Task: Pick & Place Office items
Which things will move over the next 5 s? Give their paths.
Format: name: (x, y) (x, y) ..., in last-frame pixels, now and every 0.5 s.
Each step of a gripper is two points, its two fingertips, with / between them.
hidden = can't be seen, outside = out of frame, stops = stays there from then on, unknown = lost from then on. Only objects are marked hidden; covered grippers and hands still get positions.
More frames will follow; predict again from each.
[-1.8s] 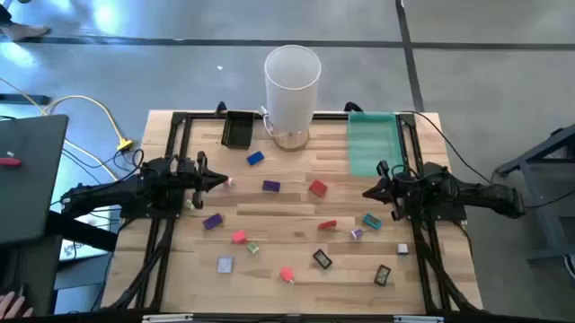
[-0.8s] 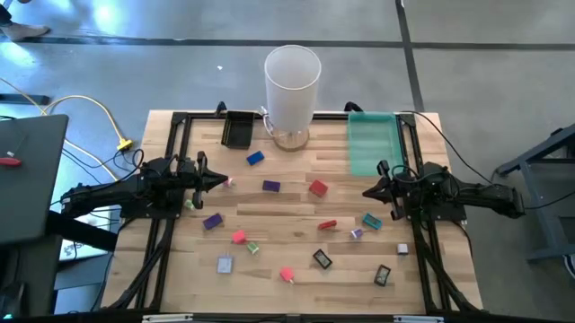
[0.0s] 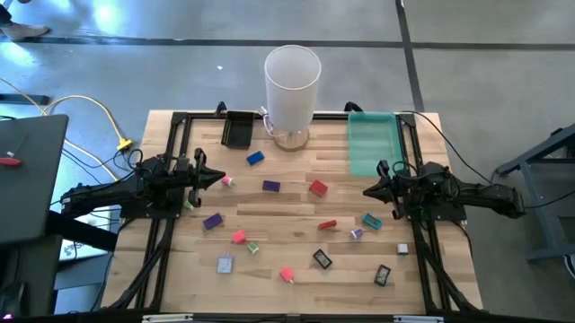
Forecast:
robot's right gripper: (363, 193)/(363, 193) (357, 180)/(357, 180) (343, 181)/(345, 173) (330, 189)/(334, 173) (321, 192)/(326, 177) (316, 189)/(323, 174) (315, 192)/(322, 179) (315, 194)/(321, 179) (314, 195)/(322, 181) (318, 197)/(325, 183) (321, 193)/(325, 185)

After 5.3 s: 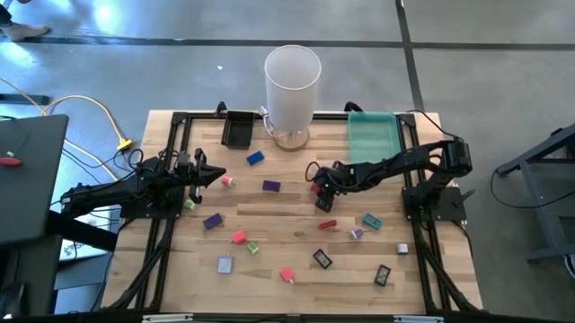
red block: (319, 188) hidden hidden hidden hidden hidden hidden hidden (359, 131) stops
robot's right gripper: (321, 193)/(325, 185) (329, 180)/(334, 170) (344, 163)/(352, 153) (370, 149)/(379, 141) (376, 138)/(386, 131) (374, 129)/(385, 124) (362, 134)/(371, 132) (361, 133)/(371, 132) (357, 136)/(367, 135) (356, 137)/(366, 135) (356, 130)/(367, 129)

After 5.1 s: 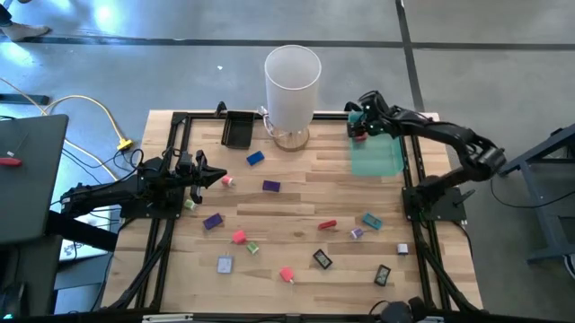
robot's left gripper: (227, 173)/(227, 173) (227, 174)/(227, 174) (227, 182)/(227, 185) (230, 181)/(227, 191) (237, 187)/(236, 199) (224, 197)/(225, 210) (224, 203)/(226, 215) (232, 207)/(234, 218) (230, 207)/(233, 221) (223, 215)/(227, 231) (205, 211)/(215, 223)
robot's right gripper: (356, 129)/(366, 127) (349, 128)/(358, 125) (337, 149)/(344, 142) (332, 162)/(339, 154) (324, 175)/(329, 164) (316, 174)/(322, 163) (314, 186)/(318, 174) (313, 186)/(317, 173) (312, 186)/(316, 173) (311, 184)/(314, 172) (311, 189)/(313, 177)

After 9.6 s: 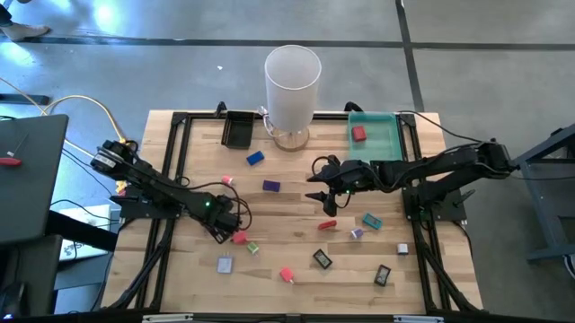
robot's left gripper: (209, 219)/(215, 226) (221, 214)/(226, 220) (236, 187)/(241, 193) (232, 151)/(239, 154) (232, 127)/(239, 128) (232, 127)/(239, 127) (234, 131)/(241, 132) (234, 131)/(245, 132) (230, 127)/(241, 129) (223, 151)/(232, 159) (227, 172)/(229, 184)
robot's right gripper: (305, 195)/(307, 182) (307, 201)/(308, 187) (309, 210)/(308, 196) (311, 213)/(310, 199) (311, 211)/(311, 197) (312, 211)/(311, 197) (312, 211)/(311, 197) (312, 211)/(311, 197) (311, 211)/(311, 197) (305, 200)/(305, 185) (306, 208)/(306, 193)

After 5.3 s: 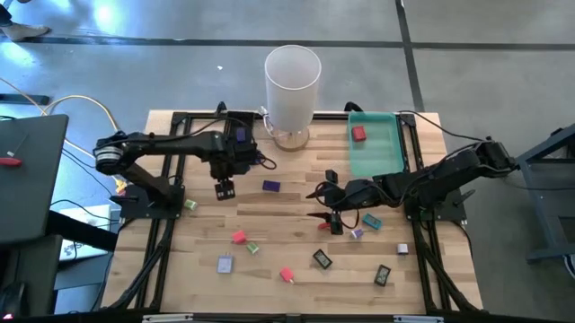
pink charger plug: hidden (227, 181) (227, 181) (227, 181) (227, 181) (227, 181) (226, 182) (226, 182) hidden (256, 169) (258, 169)
robot's left gripper: (223, 176)/(225, 188) (225, 174)/(225, 186) (223, 171)/(224, 182) (226, 172)/(227, 184) (224, 172)/(225, 183) (226, 173)/(225, 185) (226, 174)/(225, 185) (229, 176)/(227, 185) (235, 171)/(235, 177) (255, 162)/(255, 168) (258, 163)/(261, 169)
robot's right gripper: (307, 213)/(306, 199) (306, 212)/(304, 197) (309, 222)/(305, 207) (309, 222)/(305, 207) (310, 223)/(306, 208) (310, 223)/(306, 208) (310, 223)/(306, 208) (310, 223)/(306, 208) (306, 215)/(305, 200) (299, 191)/(303, 178) (280, 179)/(285, 169)

